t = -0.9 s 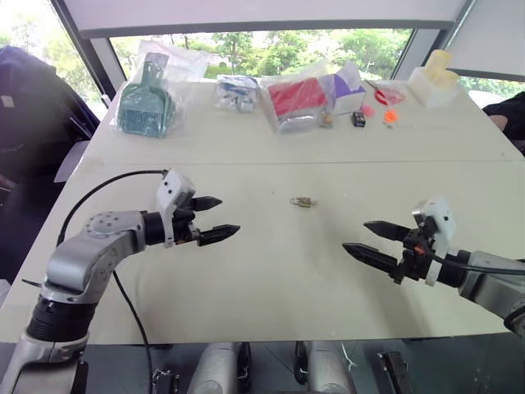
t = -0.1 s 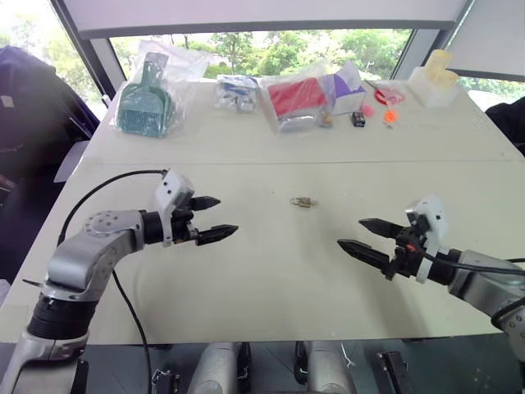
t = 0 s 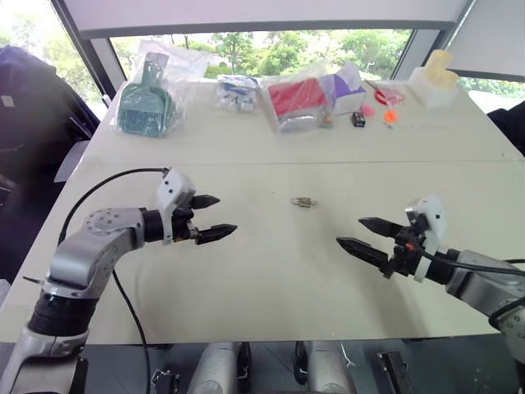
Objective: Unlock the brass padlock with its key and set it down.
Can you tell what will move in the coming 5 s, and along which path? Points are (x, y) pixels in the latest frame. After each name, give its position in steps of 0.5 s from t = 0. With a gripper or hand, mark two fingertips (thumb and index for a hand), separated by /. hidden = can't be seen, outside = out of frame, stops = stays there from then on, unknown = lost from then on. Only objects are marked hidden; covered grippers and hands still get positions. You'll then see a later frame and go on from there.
brass padlock: (302, 202) (306, 203) (307, 203) (306, 203) (307, 205) (310, 208) (313, 210) (315, 210) (318, 202) (323, 176) (330, 151)
small key with ring: (314, 203) (318, 204) (319, 204) (318, 204) (320, 205) (323, 207) (325, 208) (326, 209) (328, 201) (337, 173) (344, 148)
left gripper: (220, 200)/(238, 227) (274, 177)/(283, 205) (312, 191)/(321, 221) (313, 194)/(320, 221) (311, 198)/(316, 218) (310, 203)/(314, 216) (312, 206)/(315, 217) (318, 207)/(321, 218) (320, 198)/(324, 208) (326, 171)/(329, 184) (335, 144)/(339, 160)
right gripper: (336, 239)/(358, 220) (332, 236)/(360, 227) (357, 268)/(393, 268) (370, 269)/(412, 274) (372, 262)/(414, 268) (372, 256)/(413, 262) (371, 253)/(412, 260) (369, 255)/(410, 263) (363, 234)/(398, 244) (348, 170)/(360, 172) (341, 140)/(345, 137)
human hand: outside outside (4, 273)/(8, 261) outside outside (5, 304)/(9, 287) (17, 305)/(22, 284) (39, 281)/(35, 271) outside outside outside

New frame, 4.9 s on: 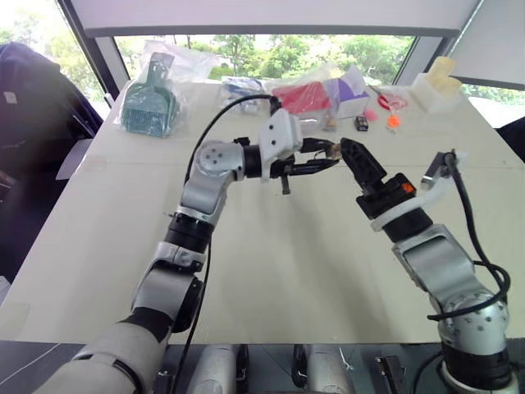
brass padlock: (330, 152) (329, 149) (330, 150) (333, 151) (338, 150) (345, 151) (347, 155) (345, 158) (343, 161) (338, 161) (335, 165)
small key with ring: (344, 149) (344, 146) hidden (350, 149) (356, 148) (367, 150) (369, 154) (366, 156) (363, 159) (359, 159) (355, 164)
left gripper: (335, 144)/(339, 161) (335, 141)/(338, 158) (336, 140)/(338, 157) (341, 141)/(341, 158) (347, 140)/(346, 158) (355, 142)/(352, 161) (351, 136)/(349, 162) (337, 124)/(340, 160) (322, 112)/(331, 158) (331, 117)/(338, 162) (328, 113)/(338, 156)
right gripper: (341, 140)/(345, 138) (342, 140)/(345, 135) (343, 140)/(345, 134) (349, 139)/(350, 133) (351, 147)/(352, 142) (346, 155)/(347, 150) (343, 157)/(344, 153) (342, 159)/(342, 155) (341, 162)/(341, 158) (337, 162)/(336, 158) (333, 167)/(331, 163)

